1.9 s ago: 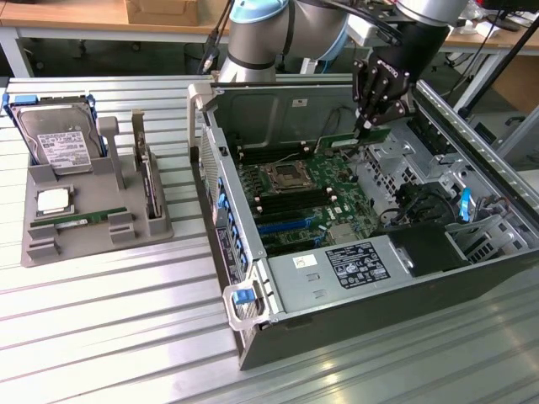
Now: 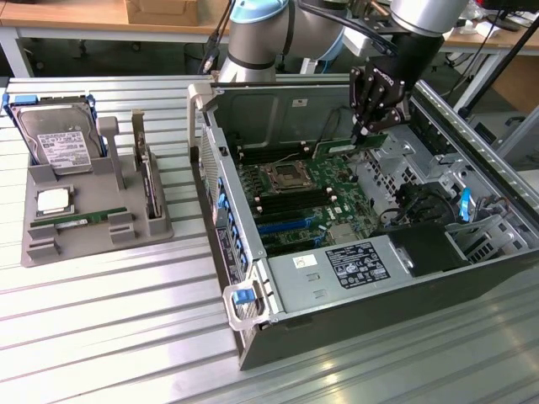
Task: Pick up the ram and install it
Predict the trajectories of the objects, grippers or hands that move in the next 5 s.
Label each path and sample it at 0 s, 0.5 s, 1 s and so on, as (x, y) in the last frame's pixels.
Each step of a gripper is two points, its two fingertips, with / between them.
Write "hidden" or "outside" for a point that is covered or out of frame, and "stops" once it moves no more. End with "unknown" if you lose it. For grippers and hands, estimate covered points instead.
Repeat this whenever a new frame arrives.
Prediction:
green RAM stick: (350, 146) (350, 148) (349, 150) (348, 151) (347, 153) (347, 154) (346, 155) (345, 156) stops
gripper: (356, 140)/(356, 141) (355, 142)/(356, 143) (354, 144)/(355, 144) (353, 145)/(354, 146) (352, 148)/(353, 149) (352, 149)/(352, 150) (351, 150)/(352, 151) (351, 151)/(351, 152) stops

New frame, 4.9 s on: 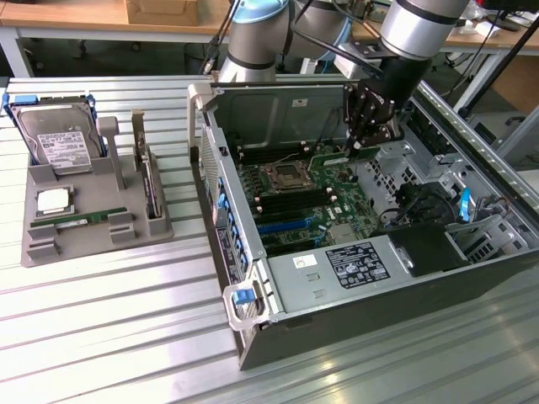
green RAM stick: (344, 159) (343, 160) (342, 162) (342, 163) (341, 164) (341, 166) (340, 167) (339, 168) stops
gripper: (349, 153)/(350, 154) (349, 154)/(350, 155) (348, 156)/(349, 157) (347, 157)/(348, 158) (347, 159)/(347, 160) (346, 160)/(347, 161) (346, 161)/(346, 162) (345, 162)/(346, 163) stops

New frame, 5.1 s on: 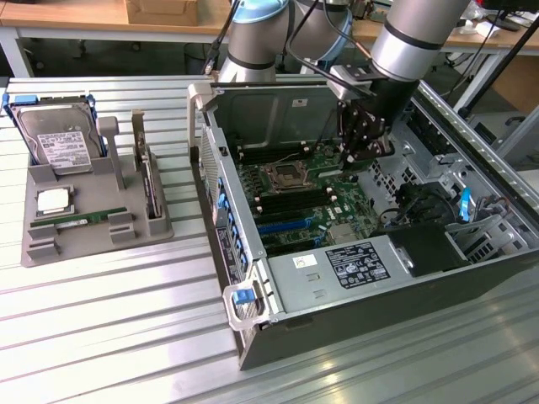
green RAM stick: (338, 172) (337, 173) (337, 173) (336, 175) (336, 176) (335, 177) (334, 178) (331, 178) (327, 179) (320, 182) (317, 183)
gripper: (344, 166)/(344, 167) (343, 167)/(344, 168) (342, 168)/(343, 169) (342, 169)/(342, 170) (341, 170)/(342, 171) (341, 172)/(341, 173) (340, 173)/(340, 173) (337, 173)/(338, 174) (334, 174)/(334, 175) (326, 177)/(326, 178) (323, 178)/(323, 179)

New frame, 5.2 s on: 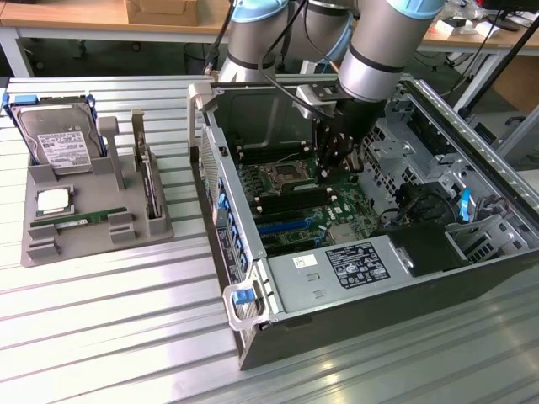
green RAM stick: (313, 184) (308, 189) (303, 193) (300, 196) stops
gripper: (320, 180)/(320, 181) (314, 183)/(314, 184) (308, 188)/(308, 189) (306, 191)/(306, 192) stops

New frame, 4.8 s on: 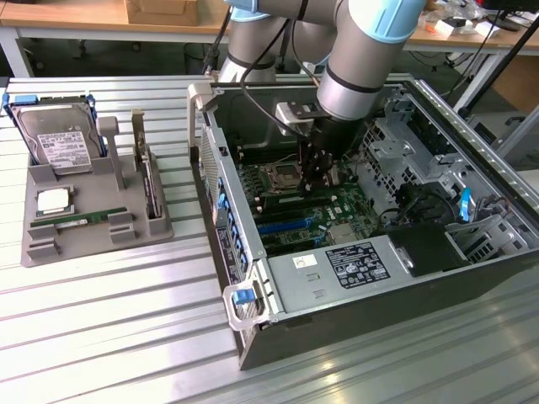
gripper: (304, 193)/(304, 194) (303, 194)/(304, 195) (303, 194)/(304, 195) (303, 194)/(303, 195) (303, 195)/(303, 196) (303, 195)/(303, 196) (302, 196)/(303, 197) (302, 196)/(303, 198) (303, 189)/(305, 193) (307, 190)/(308, 191) (322, 189)/(322, 189)

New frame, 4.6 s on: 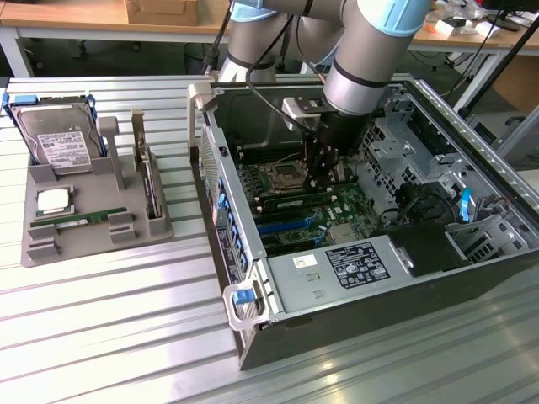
gripper: (310, 190)/(310, 190) (325, 189)/(326, 189) (337, 187)/(337, 187) (341, 183)/(341, 183) (344, 177)/(344, 178) (344, 177)/(344, 178) (344, 177)/(344, 178) (342, 178)/(342, 178) (339, 180)/(339, 181) (337, 182)/(337, 183) (335, 184)/(335, 184)

